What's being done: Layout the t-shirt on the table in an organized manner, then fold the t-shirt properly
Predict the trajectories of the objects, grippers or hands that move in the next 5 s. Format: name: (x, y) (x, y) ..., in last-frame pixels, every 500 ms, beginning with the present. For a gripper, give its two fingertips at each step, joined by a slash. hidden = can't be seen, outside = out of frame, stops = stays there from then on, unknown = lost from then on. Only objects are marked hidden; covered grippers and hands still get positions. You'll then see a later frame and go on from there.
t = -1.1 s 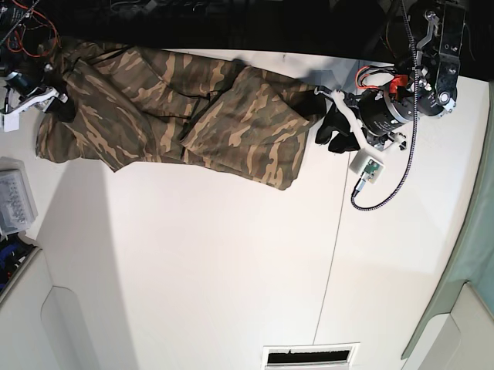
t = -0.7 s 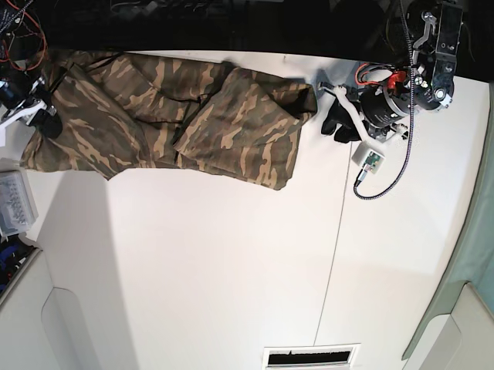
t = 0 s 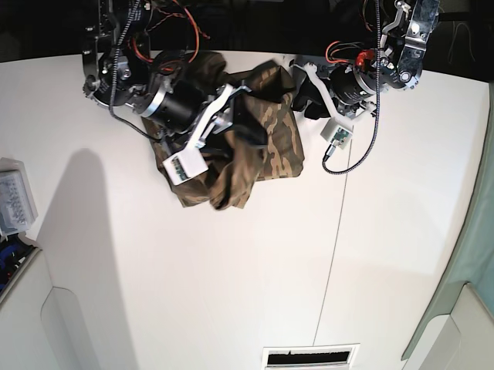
camouflage t-shirt: (228, 131) (230, 127) (228, 127) (231, 130) (236, 149) (241, 162) (245, 161) (249, 160) stops
robot's left gripper: (304, 114)/(290, 106) (359, 132)/(343, 127) (281, 127)/(279, 126) (273, 112)/(272, 111) (284, 159)/(283, 158) (282, 185)/(281, 184) (329, 163)/(328, 162) (291, 137)/(290, 137) (306, 168)/(305, 168) (319, 175)/(303, 170) (306, 169)/(290, 162)
robot's right gripper: (259, 150)/(242, 159) (263, 157)/(233, 172) (152, 194)/(152, 194) (163, 165)/(163, 165) (162, 126)/(162, 126) (153, 136)/(153, 136) (118, 194)/(117, 194) (176, 192)/(176, 192) (181, 188)/(181, 188) stops

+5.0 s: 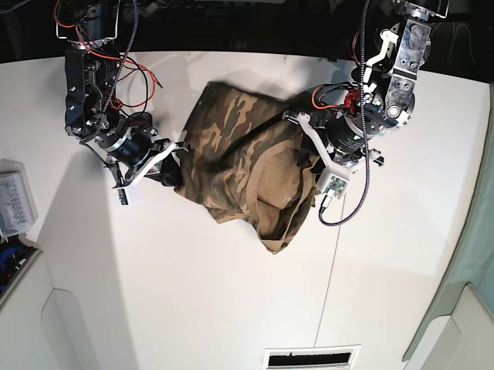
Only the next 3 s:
camouflage t-shirt: (252, 160) (275, 166) (291, 169) (292, 169) (292, 169) (289, 165) (284, 156)
robot's left gripper: (306, 169)/(290, 162) (330, 184)/(327, 183) (358, 189)/(346, 187) (385, 176)/(373, 176) (369, 157)/(357, 157) (355, 192)/(343, 193) (325, 198)/(313, 196)
robot's right gripper: (182, 184)/(182, 184) (182, 184)/(182, 184) (184, 185)/(184, 185) (203, 194)/(196, 194) (207, 192)/(205, 192) (238, 154)/(238, 154) (247, 124)/(247, 124)

